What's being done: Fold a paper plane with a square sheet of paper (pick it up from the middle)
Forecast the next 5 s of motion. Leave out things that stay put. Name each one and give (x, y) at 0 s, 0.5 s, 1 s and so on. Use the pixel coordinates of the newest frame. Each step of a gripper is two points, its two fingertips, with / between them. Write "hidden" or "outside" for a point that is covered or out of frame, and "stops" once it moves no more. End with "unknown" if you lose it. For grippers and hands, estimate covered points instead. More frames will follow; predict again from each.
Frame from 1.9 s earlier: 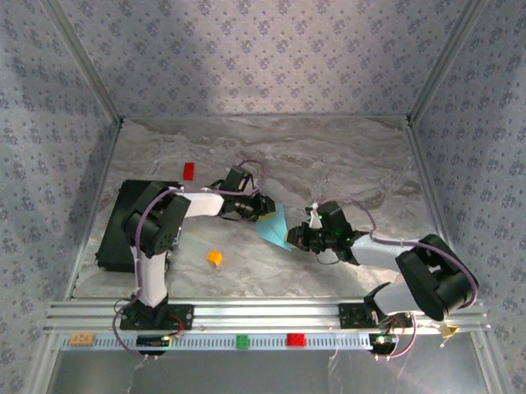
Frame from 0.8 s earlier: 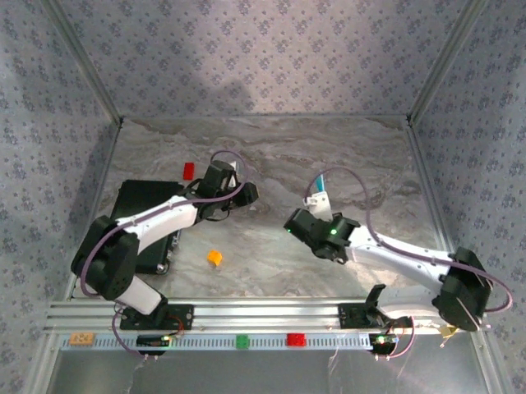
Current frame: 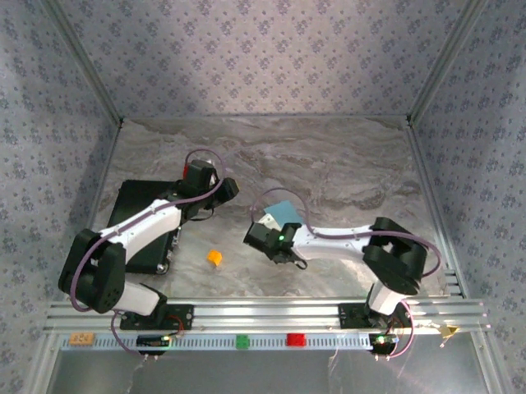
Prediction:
robot's left gripper: (225, 193)/(235, 188) (232, 194)/(240, 190) (239, 197)/(246, 193) (243, 201)/(249, 197) (264, 205)/(268, 203) (278, 212)/(281, 210) (277, 218)/(279, 217) stops
robot's right gripper: (279, 246)/(288, 239) (287, 234)/(289, 233) (286, 237)/(286, 237) (283, 236)/(283, 236) (281, 224)/(283, 226) (298, 228)/(301, 231) (303, 228)/(307, 232) (303, 227)/(309, 232) (297, 218)/(303, 223) (296, 221)/(302, 225) (294, 229)/(300, 233)

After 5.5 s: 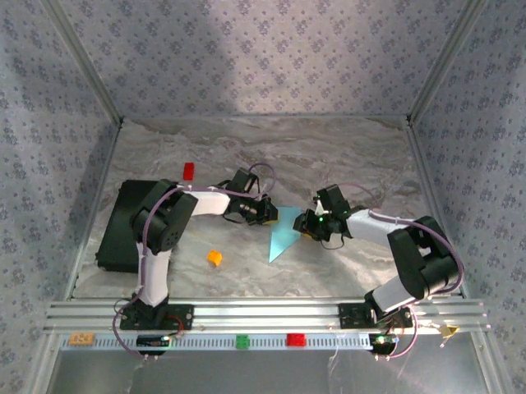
light blue folded paper: (284, 230) (284, 230) (284, 230) (284, 230) (284, 230) (284, 230) (284, 230) (282, 230) (278, 231) (275, 232) (271, 233)
robot's right gripper: (295, 228)/(302, 232) (294, 232)/(300, 237) (294, 228)/(300, 232) (297, 224)/(303, 228) (294, 225)/(300, 228) (289, 219)/(296, 223) (293, 213)/(300, 217) (289, 218)/(296, 222) (284, 218)/(291, 223) (286, 225)/(292, 231) (283, 229)/(290, 236)

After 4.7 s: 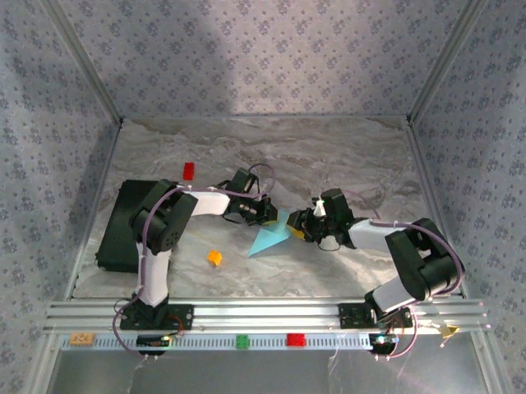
light blue folded paper: (274, 232) (270, 233) (270, 235) (270, 235) (270, 233) (272, 232) (279, 231) (282, 227) stops
robot's left gripper: (277, 221)/(278, 221) (277, 221)/(278, 220) (277, 220)/(277, 220) (276, 220)/(277, 220) (276, 220)/(277, 219) (272, 221)/(274, 220) (262, 212)/(271, 208) (263, 215)/(272, 212) (272, 239)/(284, 244) (271, 241)/(283, 252) (269, 239)/(277, 247)
robot's right gripper: (285, 224)/(291, 230) (283, 232)/(289, 240) (283, 228)/(289, 237) (281, 244)/(289, 252) (280, 231)/(286, 238) (285, 229)/(286, 230) (292, 226)/(292, 226) (294, 222)/(296, 223) (294, 222)/(294, 222) stops

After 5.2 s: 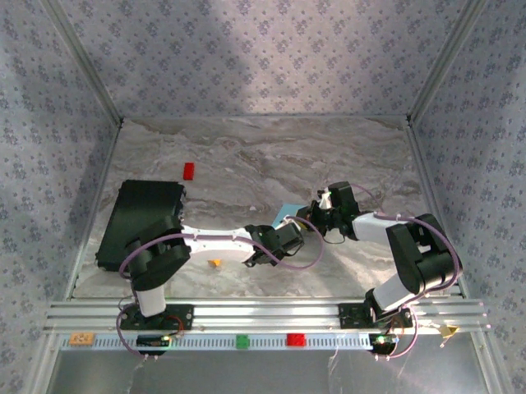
robot's left gripper: (270, 239)/(276, 245) (271, 240)/(275, 243) (273, 242)/(273, 242) (279, 238)/(280, 238) (283, 240)/(283, 240) (286, 241)/(286, 241) (281, 245)/(281, 245) (279, 244)/(280, 245) stops
robot's right gripper: (293, 219)/(294, 219) (293, 219)/(294, 219) (294, 217)/(297, 220) (307, 212)/(314, 220) (307, 217)/(314, 224) (300, 217)/(307, 224) (297, 212)/(305, 220) (299, 219)/(304, 224) (300, 220)/(300, 220) stops

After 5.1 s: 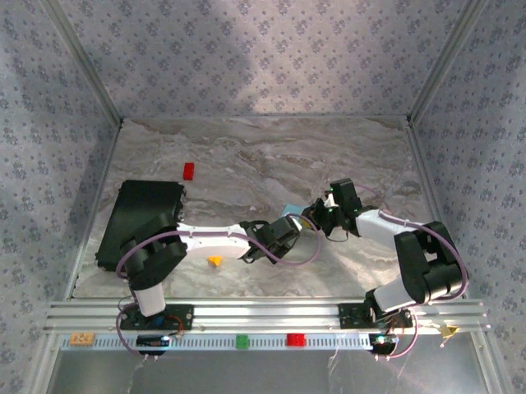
robot's left gripper: (277, 243)/(277, 243) (279, 242)/(279, 242) (287, 241)/(287, 241) (291, 241)/(291, 241) (289, 240)/(289, 240) (288, 240)/(288, 240) (284, 242)/(284, 242) (280, 241)/(280, 241) (279, 241)/(280, 242) stops
robot's right gripper: (300, 218)/(300, 219) (307, 213)/(312, 219) (307, 217)/(311, 222) (299, 218)/(303, 221) (298, 222)/(300, 223) (300, 218)/(305, 222) (301, 209)/(310, 218) (299, 215)/(308, 223) (300, 218)/(303, 221) stops

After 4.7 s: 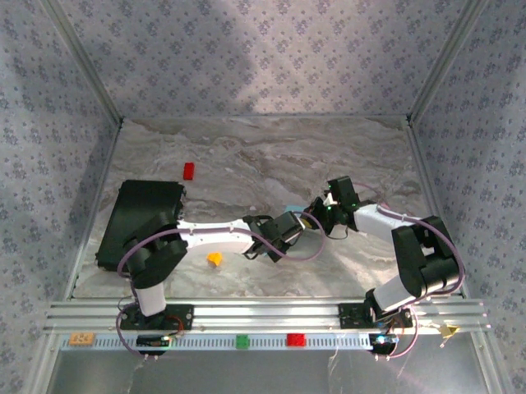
robot's left gripper: (276, 240)/(281, 245) (277, 239)/(282, 245) (277, 241)/(280, 245) (277, 241)/(280, 245) (278, 242)/(279, 244) (278, 243)/(278, 243) (280, 245)/(280, 245) (283, 246)/(283, 246) (289, 247)/(289, 247) stops
robot's right gripper: (300, 219)/(301, 219) (300, 218)/(301, 218) (301, 218)/(301, 218) (301, 218)/(301, 218) (301, 218)/(301, 218) (301, 218)/(301, 218) (301, 217)/(304, 220) (311, 210)/(317, 217) (301, 217)/(305, 219) (293, 222)/(294, 222) (292, 222)/(293, 222)

